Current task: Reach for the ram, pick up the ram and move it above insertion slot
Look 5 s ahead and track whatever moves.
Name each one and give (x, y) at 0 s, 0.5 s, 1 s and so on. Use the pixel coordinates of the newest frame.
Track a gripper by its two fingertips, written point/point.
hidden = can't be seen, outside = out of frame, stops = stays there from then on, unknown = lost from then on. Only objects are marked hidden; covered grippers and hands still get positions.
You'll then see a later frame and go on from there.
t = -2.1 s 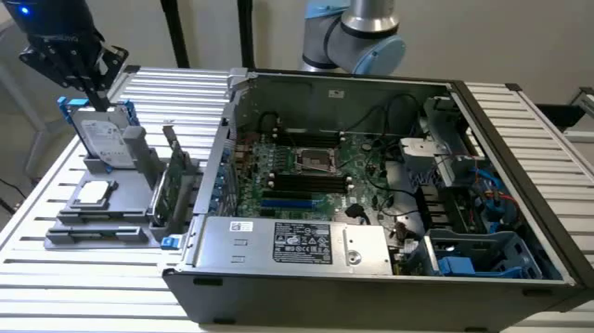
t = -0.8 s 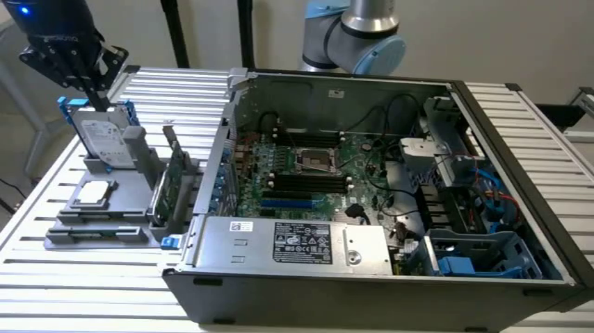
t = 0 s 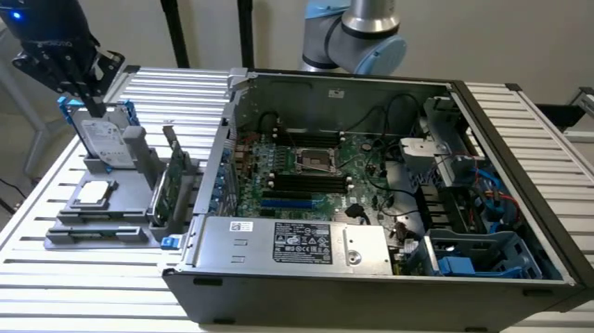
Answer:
gripper: (104, 113)/(104, 113) (97, 123)/(96, 123) (87, 133)/(86, 133) (78, 141)/(77, 141) (70, 145)/(70, 145) (68, 147)/(68, 147) stops

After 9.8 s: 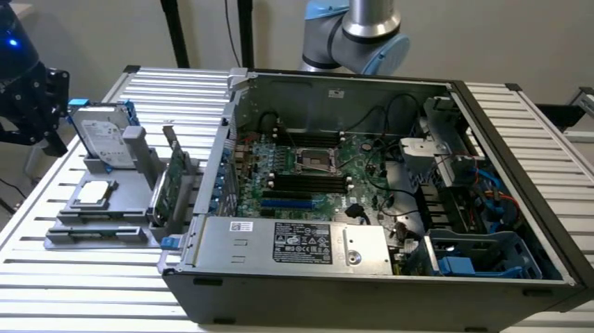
gripper: (63, 154)/(63, 154) (64, 155)/(63, 155) (64, 155)/(64, 155) (65, 156)/(65, 156) (65, 156)/(64, 158) (67, 153)/(60, 168) (69, 158)/(60, 177) (69, 166)/(61, 186) (70, 175)/(62, 195) (71, 182)/(63, 203) (72, 190)/(65, 211)

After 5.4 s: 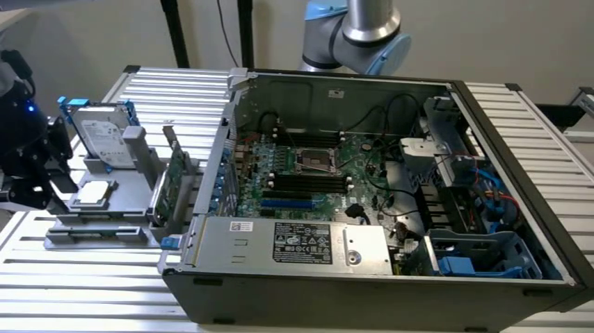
gripper: (73, 195)/(66, 216) (76, 199)/(69, 220) (78, 204)/(71, 224) (81, 207)/(74, 228) (84, 211)/(77, 232) (86, 215)/(80, 235) (89, 218)/(83, 238) (92, 222)/(86, 242) (94, 225)/(88, 245) (96, 228)/(91, 248) (99, 228)/(94, 248)

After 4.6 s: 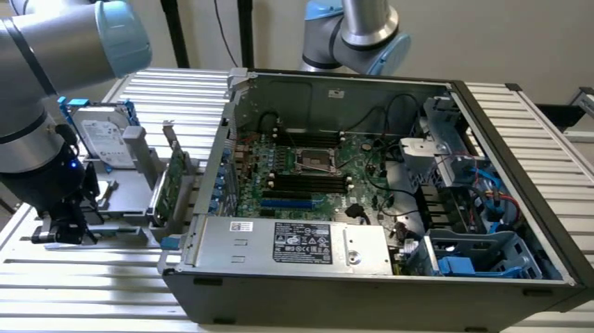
green RAM stick: (95, 234) (95, 234) (95, 234) (95, 234) (95, 233) (95, 233) (95, 233) (94, 232) (92, 230) (88, 225) (85, 220)
gripper: (97, 229)/(91, 248) (100, 228)/(95, 247) (102, 226)/(97, 245) (102, 227)/(98, 245) (101, 233)/(99, 240) (101, 235)/(100, 237) (100, 235)/(100, 237) (100, 235)/(100, 237) (99, 233)/(99, 235) (98, 231)/(97, 233) (95, 226)/(95, 228)

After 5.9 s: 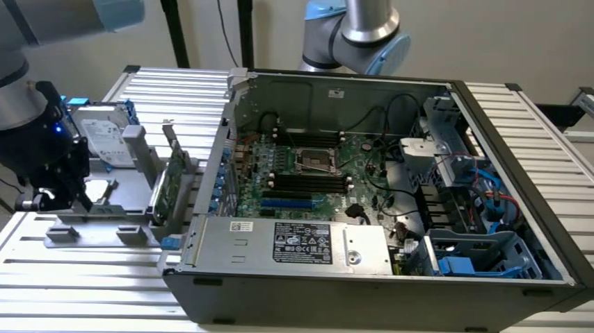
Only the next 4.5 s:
green RAM stick: (78, 210) (72, 200) (66, 191) (61, 180) (60, 168) (61, 159) (67, 152) (75, 146) (81, 140) (85, 137)
gripper: (87, 212)/(86, 214) (81, 203)/(80, 205) (77, 192)/(76, 194) (77, 181)/(76, 183) (78, 169)/(78, 171) (81, 158)/(80, 160) (87, 150)/(86, 152) (95, 145)/(94, 147) (102, 140)/(101, 142) (107, 133)/(106, 134)

